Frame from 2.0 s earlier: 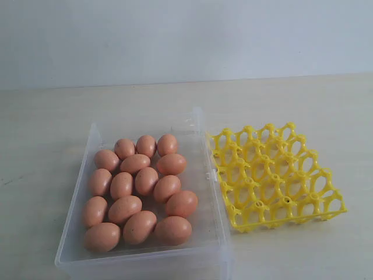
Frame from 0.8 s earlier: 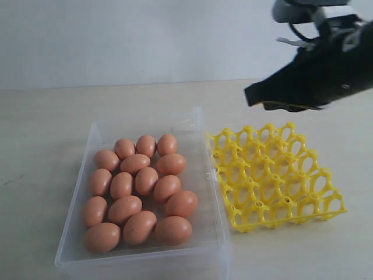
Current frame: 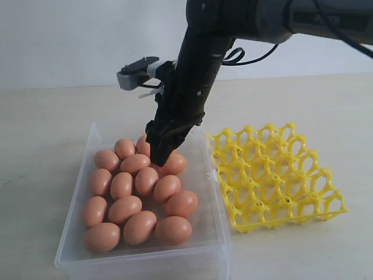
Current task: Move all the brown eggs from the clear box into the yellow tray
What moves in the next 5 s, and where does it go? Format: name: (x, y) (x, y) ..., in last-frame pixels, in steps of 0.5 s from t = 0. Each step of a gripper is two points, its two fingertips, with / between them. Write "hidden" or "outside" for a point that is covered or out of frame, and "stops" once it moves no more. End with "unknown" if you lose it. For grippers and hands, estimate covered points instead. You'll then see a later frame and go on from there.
brown egg: (171, 164) (171, 164) (174, 143) (178, 121) (181, 99) (238, 93) (227, 114) (220, 133) (219, 138) stops
brown egg: (122, 186) (122, 186) (120, 189) (118, 192) (117, 194) stops
brown egg: (181, 204) (181, 204) (184, 207) (186, 209) (188, 212) stops
brown egg: (102, 237) (102, 237) (101, 243) (99, 248) (98, 253) stops
robot's right gripper: (157, 163)/(175, 143) (161, 177)/(177, 157) (157, 184)/(173, 166) (154, 176)/(168, 163) (165, 103)/(185, 92) (224, 99)/(247, 96) (213, 120)/(234, 118) (208, 135)/(232, 131) (234, 80)/(234, 80) (142, 134)/(147, 132) (161, 174)/(190, 166)

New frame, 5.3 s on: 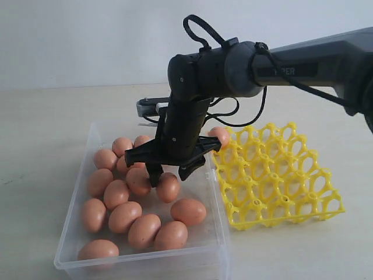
brown egg: (168, 187) (200, 155) (242, 116) (242, 129) (242, 133) stops
brown egg: (139, 181) (139, 181) (139, 181) (139, 181) (139, 181) (139, 181) (139, 181) (141, 178) (181, 146) (249, 109) (269, 124)
brown egg: (132, 163) (132, 163) (132, 163) (132, 163) (132, 163) (132, 163) (132, 163) (128, 166) (129, 171) (133, 175) (133, 178)
robot's right gripper: (152, 183)/(181, 177) (156, 140)/(180, 134) (234, 110)/(256, 110) (226, 121)/(247, 119) (222, 123)/(250, 118) (212, 73)/(212, 73) (126, 159)/(152, 150) (126, 188)/(154, 176) (156, 132)/(178, 125) (249, 112)/(273, 108) (258, 129)/(280, 126)

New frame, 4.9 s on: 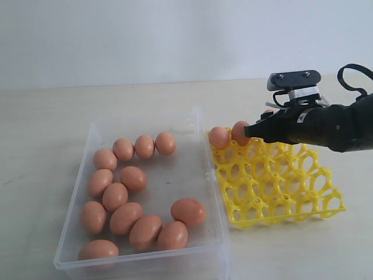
brown egg: (269, 122) (266, 130) stops
brown egg: (133, 178) (133, 178) (133, 178) (133, 178) (134, 179) (152, 150) (175, 114) (294, 105) (290, 114) (287, 120) (286, 126)
robot's right gripper: (258, 126)/(281, 123) (255, 130)/(281, 126) (251, 69)/(253, 68) (135, 134)/(150, 127) (112, 181)/(141, 166) (122, 185)/(143, 170) (156, 117)/(176, 106) (278, 97)/(302, 94) (278, 119)/(301, 116) (273, 113)/(295, 112) (271, 118)/(297, 116)

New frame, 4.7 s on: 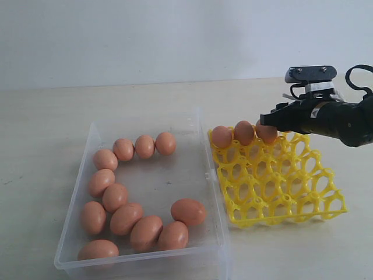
brown egg: (286, 121) (286, 129) (286, 129) (286, 129) (286, 129) (286, 129) hidden hidden hidden (286, 129) (286, 129)
brown egg: (115, 198) (115, 198) (116, 198) (117, 198) (129, 170) (173, 132) (230, 121) (227, 143) (225, 153) stops
brown egg: (126, 218) (126, 218) (126, 218) (126, 218) (125, 216) (121, 211) (118, 206) stops
brown egg: (146, 232) (146, 232) (146, 232) (146, 232) (143, 231) (138, 227) (133, 225) stops
brown egg: (188, 212) (188, 212) (188, 212) (188, 212) (188, 212) (187, 215) (185, 219) stops
brown egg: (173, 237) (173, 237) (173, 237) (173, 237) (170, 237) (163, 235) (157, 233) stops
robot's right gripper: (272, 115)/(294, 113) (279, 98)/(300, 96) (174, 98)/(175, 97) (103, 191)/(135, 183) (102, 200)/(128, 193) (162, 124)/(185, 114) (217, 125)/(240, 118) (216, 137)/(239, 129) (211, 131)/(239, 119) (174, 89)/(174, 89) (99, 199)/(132, 184)

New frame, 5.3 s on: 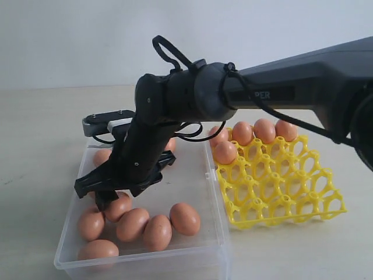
brown egg: (118, 206) (119, 202) (151, 133) (221, 114) (245, 128) (248, 139) (248, 145) (249, 149) stops
brown egg: (133, 225) (129, 222) (120, 212) (118, 210) (118, 210) (118, 210) (118, 210) (118, 210) (118, 210) (117, 210) (142, 159)
brown egg: (185, 219) (181, 222) (166, 222) (162, 222) (162, 222) (162, 222) (162, 222) (162, 222) (162, 222) (161, 222) (148, 223)
brown egg: (157, 233) (152, 232) (137, 230) (133, 229) (133, 229) (133, 229) (133, 229) (133, 229) (133, 229) (132, 230) (120, 227)
robot's right gripper: (100, 207)/(133, 194) (102, 206)/(131, 194) (129, 134)/(156, 121) (205, 111)/(229, 99) (234, 120)/(258, 108) (234, 136)/(258, 124) (233, 115)/(261, 103) (167, 116)/(168, 116) (106, 198)/(144, 197) (99, 210)/(135, 209) (113, 171)/(140, 165)

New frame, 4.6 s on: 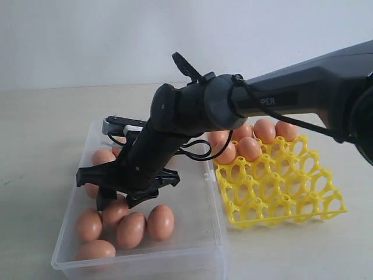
brown egg: (115, 211) (148, 146) (226, 137) (272, 135) (273, 142) (273, 146) stops
brown egg: (161, 223) (145, 223) (143, 223) (142, 223) (142, 223) (142, 223) (145, 224) (149, 226) (184, 177) (258, 104) (294, 124)
brown egg: (131, 230) (118, 226) stops
robot's right gripper: (99, 207)/(128, 205) (130, 145)/(156, 139) (257, 108)/(283, 104) (261, 132)/(286, 128) (257, 125)/(285, 119) (176, 121)/(196, 116) (119, 205)/(149, 197) (131, 225)/(161, 215) (144, 152)/(169, 142) (256, 108)/(281, 102) (280, 124)/(304, 121)

